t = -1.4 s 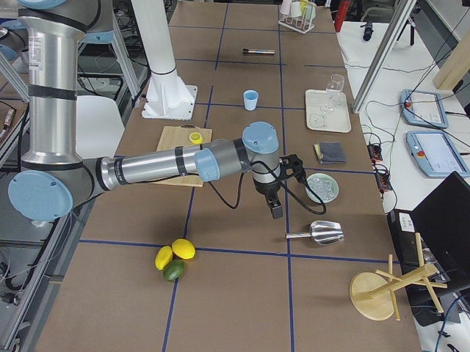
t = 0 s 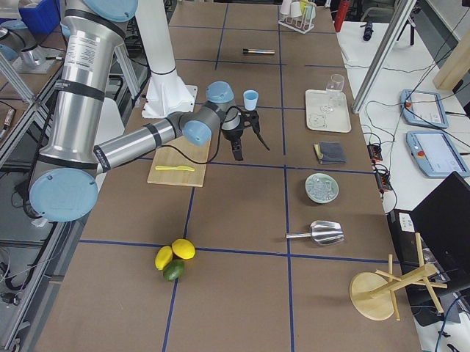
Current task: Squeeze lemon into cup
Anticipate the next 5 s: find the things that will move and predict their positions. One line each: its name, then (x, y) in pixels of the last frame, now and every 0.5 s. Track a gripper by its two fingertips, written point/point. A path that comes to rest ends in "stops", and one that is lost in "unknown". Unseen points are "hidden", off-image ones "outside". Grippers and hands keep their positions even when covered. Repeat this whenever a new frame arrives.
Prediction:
yellow lemon slice: hidden (196, 136) (196, 136) (196, 136) (196, 136) (196, 136) (196, 136) (196, 136) (197, 136) (200, 131) (203, 124)
robot's right gripper: (238, 143)/(241, 160) (218, 136)/(218, 151) (207, 130)/(206, 144) (201, 128)/(199, 142) (199, 130)/(198, 143) (198, 132)/(197, 145) (197, 133)/(196, 145) (197, 134)/(197, 144) (197, 135)/(197, 144) (199, 132)/(198, 141) (203, 128)/(202, 132)

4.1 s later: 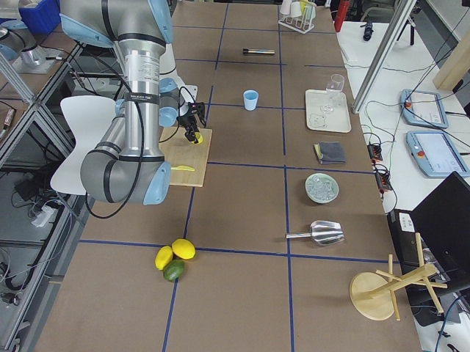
yellow lemon slice: (197, 136) (201, 129) (205, 121) (214, 106) (225, 96) (238, 91) (250, 86) stops
robot's right gripper: (198, 134)/(197, 143) (199, 130)/(199, 139) (205, 125)/(204, 129) (212, 113)/(211, 117) (227, 95)/(226, 99) (246, 85)/(246, 89) (254, 86)/(254, 90) (252, 92)/(251, 96) stops

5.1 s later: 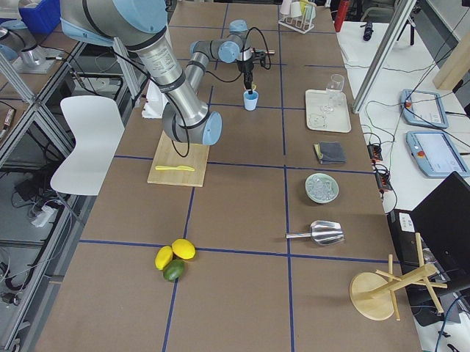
steel muddler with black tip: (258, 51) (258, 51) (258, 51) (258, 51) (258, 51) (258, 51) (258, 51) (258, 51) (259, 51) (260, 51) (267, 46)
robot's left gripper: outside outside outside outside (278, 13)/(272, 17) (272, 30)/(270, 35) (271, 44)/(270, 48) (269, 50)/(269, 55) (267, 54)/(267, 58) (267, 55)/(267, 58) (273, 50)/(272, 52)
robot's right gripper: (251, 89)/(250, 95) (251, 86)/(251, 94) (259, 83)/(260, 93) (280, 98)/(286, 110) (295, 150)/(308, 166) (279, 213)/(289, 238) (270, 225)/(277, 252) stops

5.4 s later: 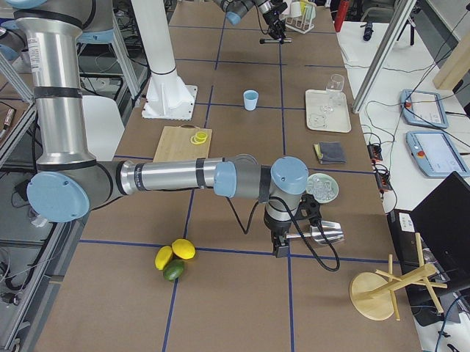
steel muddler with black tip: (275, 41) (272, 48) (268, 55) (266, 65) (265, 75) (262, 81) (259, 87) (258, 87) (260, 79) (264, 70) (272, 61)
robot's left gripper: (285, 43)/(283, 46) (287, 38)/(283, 39) (276, 48)/(272, 48) (276, 61)/(272, 62) (273, 72)/(269, 74) (271, 77)/(267, 79) (268, 84)/(264, 85) (266, 87)/(263, 89) (266, 79)/(262, 81) (272, 66)/(268, 68) (283, 62)/(280, 65)

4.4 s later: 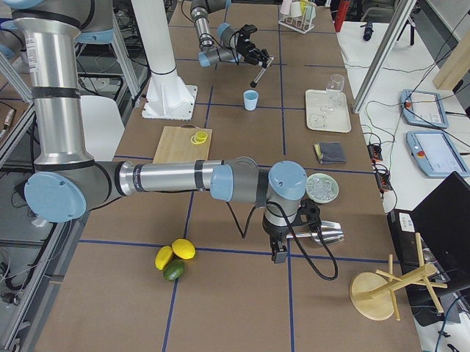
steel muddler with black tip: (262, 72) (270, 62) (279, 53) (275, 49) (268, 46) (263, 46) (260, 48) (257, 49) stops
robot's left gripper: (270, 67)/(267, 68) (281, 63)/(278, 66) (290, 56)/(287, 60) (284, 49)/(282, 52) (277, 48)/(276, 52) (269, 52)/(268, 55) (266, 54)/(266, 57) (266, 55)/(265, 57) (263, 54)/(263, 57) (263, 55)/(263, 58) (264, 50)/(263, 59)

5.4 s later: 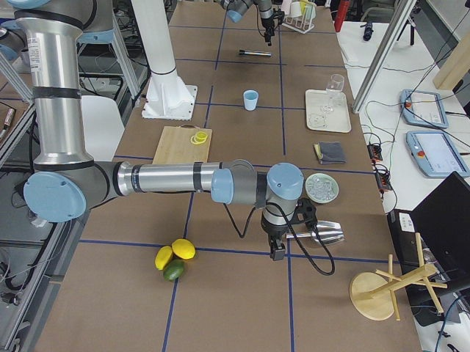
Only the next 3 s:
robot's left gripper: (273, 38)/(270, 47) (284, 1)/(278, 10) outside outside stops
robot's right gripper: (267, 230)/(273, 256) (266, 230)/(273, 257) (266, 230)/(272, 257) (264, 231)/(271, 257) (262, 233)/(268, 259) stops

